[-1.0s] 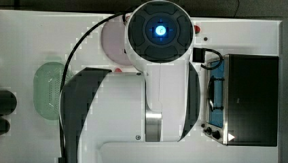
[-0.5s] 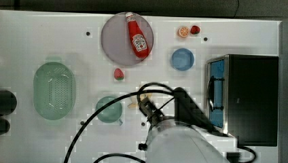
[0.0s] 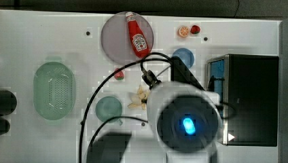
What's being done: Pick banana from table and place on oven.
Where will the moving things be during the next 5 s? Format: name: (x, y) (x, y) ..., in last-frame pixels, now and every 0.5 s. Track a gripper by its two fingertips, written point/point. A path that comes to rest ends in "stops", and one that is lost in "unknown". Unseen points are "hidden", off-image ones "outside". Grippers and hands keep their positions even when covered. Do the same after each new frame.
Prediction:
peeled yellow banana: (140, 98) (140, 98) (140, 98) (140, 98) (140, 98) hidden hidden (179, 83) (245, 88) (252, 108) (249, 100)
gripper: (171, 106)/(153, 83) (166, 107)/(154, 89) (157, 103)/(145, 88) (150, 110)/(138, 97) (146, 102)/(141, 96) (147, 101)/(143, 97) (149, 96)/(143, 89) (194, 85)/(187, 75) (252, 96)/(246, 88) (260, 113)/(253, 107) (276, 106)/(254, 90)

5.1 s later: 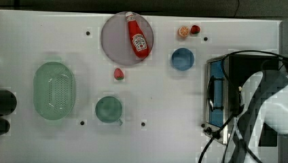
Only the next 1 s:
gripper: (277, 106)/(255, 90) (273, 109)/(248, 90) (193, 98)/(169, 73)

